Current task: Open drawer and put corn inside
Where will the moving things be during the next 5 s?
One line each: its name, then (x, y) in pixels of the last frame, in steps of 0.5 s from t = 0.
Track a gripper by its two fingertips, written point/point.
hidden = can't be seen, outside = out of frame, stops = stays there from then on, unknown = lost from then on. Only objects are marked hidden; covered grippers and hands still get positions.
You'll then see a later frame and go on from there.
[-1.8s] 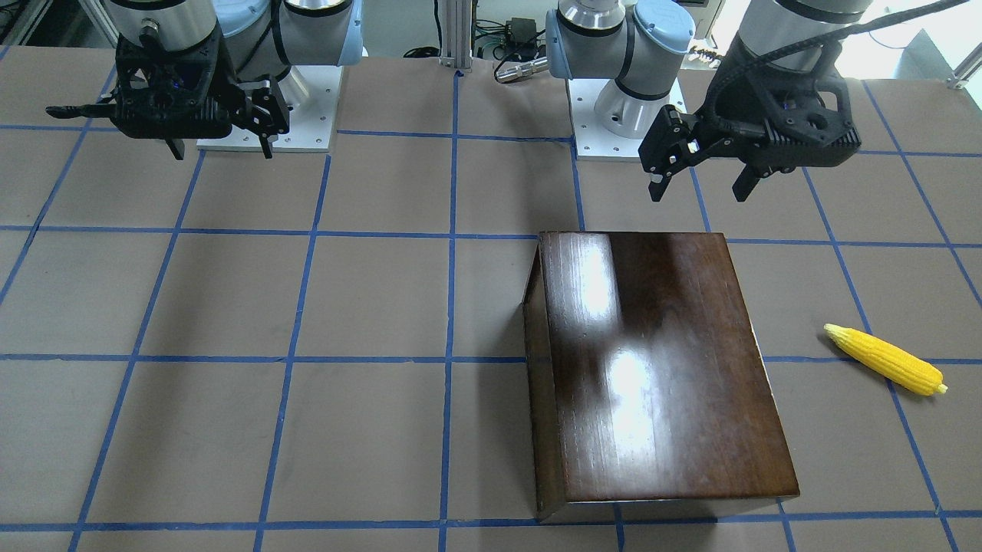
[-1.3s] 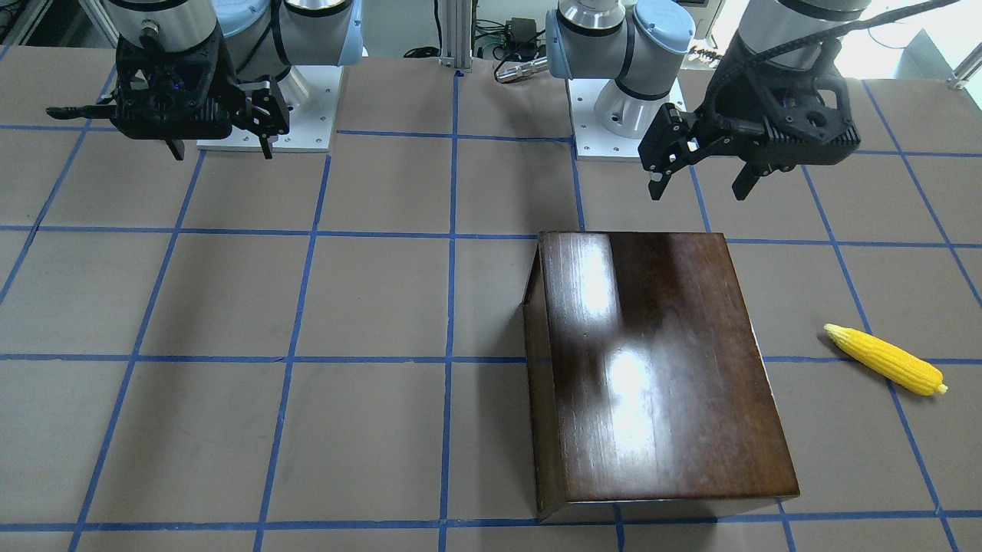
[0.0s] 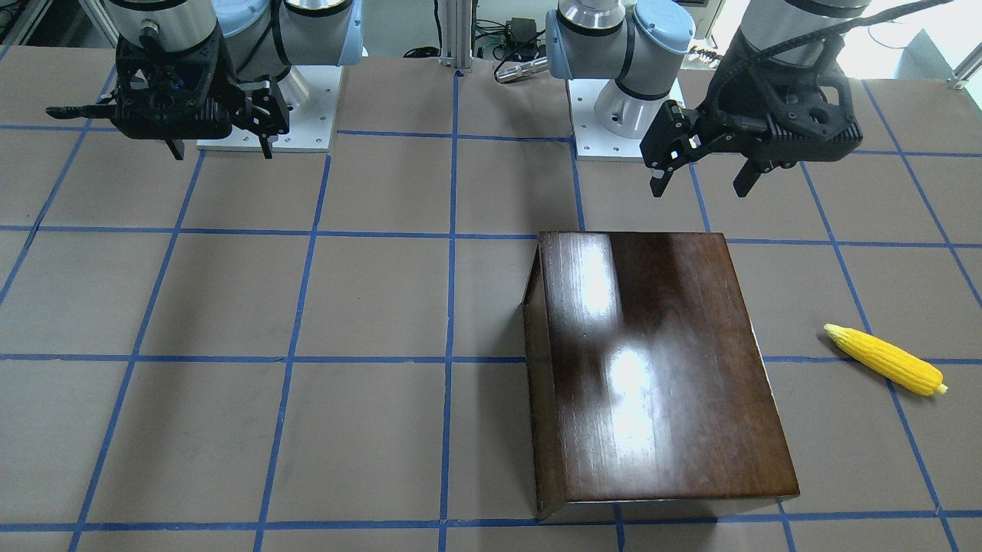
robot's left gripper: (733, 193)/(657, 193) (782, 203)/(707, 203) (901, 219)/(828, 223) (946, 247)/(878, 252) (937, 295)/(874, 298) (910, 340)/(853, 343) (867, 360)/(819, 359) (830, 375)/(788, 367) (797, 386)/(754, 370) (791, 391)/(748, 375) (782, 394)/(740, 379)

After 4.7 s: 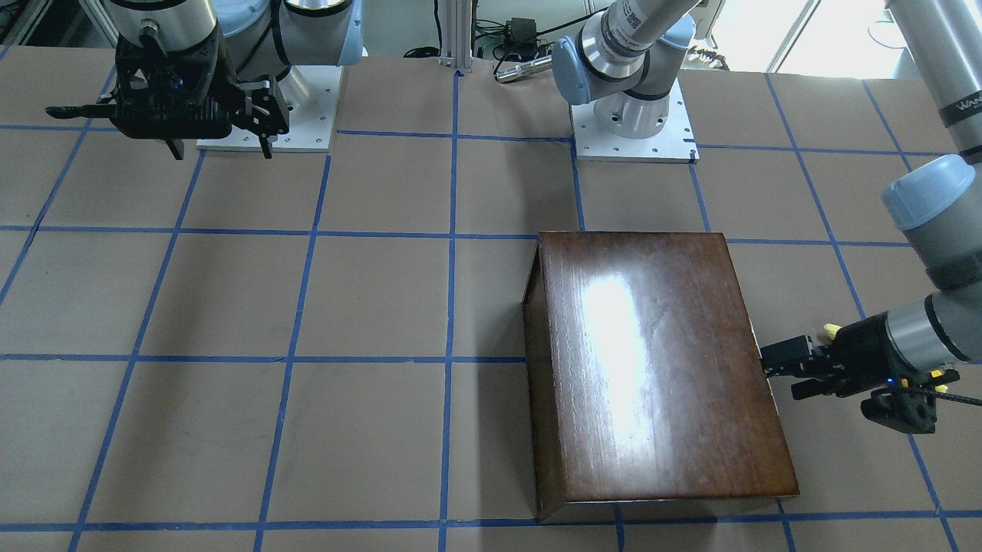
wooden drawer with pale interior: hidden hidden hidden hidden (743, 366) (750, 366) (763, 366) (777, 366) (787, 366) (797, 366) (799, 366)
robot's left gripper: (788, 393)/(745, 377) (780, 395)/(738, 380) (777, 396)/(737, 382) (787, 394)/(747, 381) (801, 390)/(761, 378) (822, 385)/(783, 376) (837, 380)/(798, 372) (850, 375)/(812, 369) (857, 373)/(818, 368) (868, 368)/(830, 364) (877, 366)/(839, 362)

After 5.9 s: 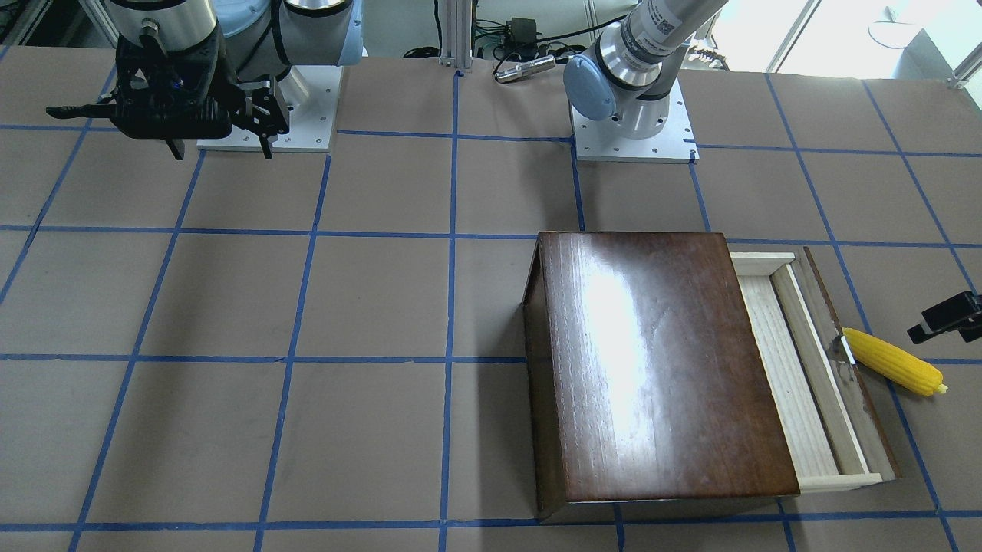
yellow corn cob: (885, 359) (885, 359) (885, 359) (885, 359) (885, 360) (885, 356) (885, 350) (885, 345) (888, 342) (891, 341) (906, 330)
robot's left gripper: (957, 338)/(910, 339) (962, 344)/(913, 350) (942, 353)/(894, 358) (923, 360)/(877, 364) (909, 364)/(865, 368) (903, 367)/(859, 370) (898, 367)/(854, 370) (896, 370)/(859, 372) (879, 373)/(873, 373) (880, 373)/(876, 373) (887, 371)/(884, 371)

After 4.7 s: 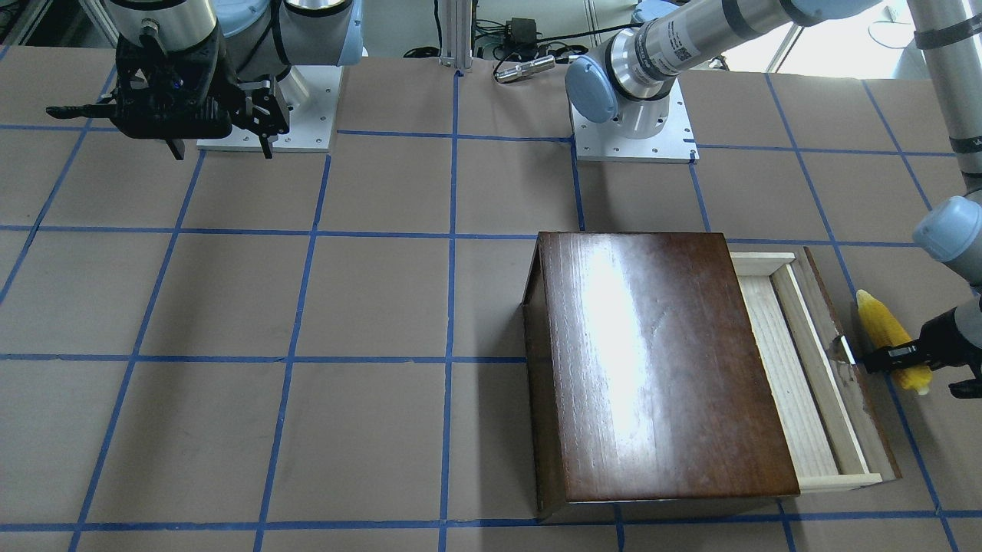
yellow corn cob: (893, 340) (918, 321) (921, 311) (880, 320) (839, 330) (820, 348) (806, 369) (795, 383) stops
robot's left gripper: (880, 373)/(878, 373) (898, 364)/(896, 364) (927, 336)/(924, 336) (903, 350)/(900, 350) (821, 370)/(818, 370) (797, 372)/(793, 372) (827, 370)/(780, 365) (842, 341)/(779, 335) (823, 265)/(754, 257) (799, 200)/(725, 190) (708, 191)/(633, 184)

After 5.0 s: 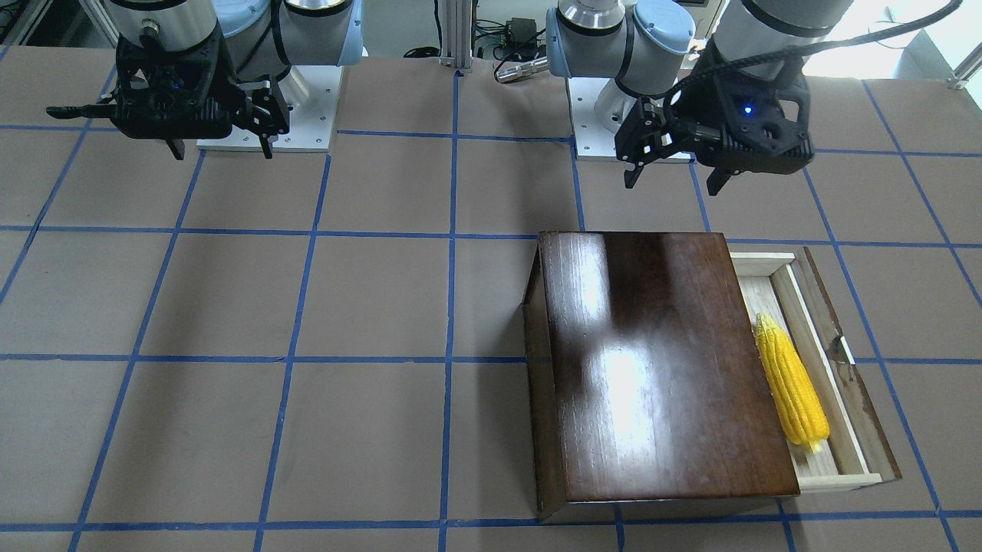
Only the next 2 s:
robot's left gripper: (706, 191)/(631, 184) (685, 189)/(610, 184) stops

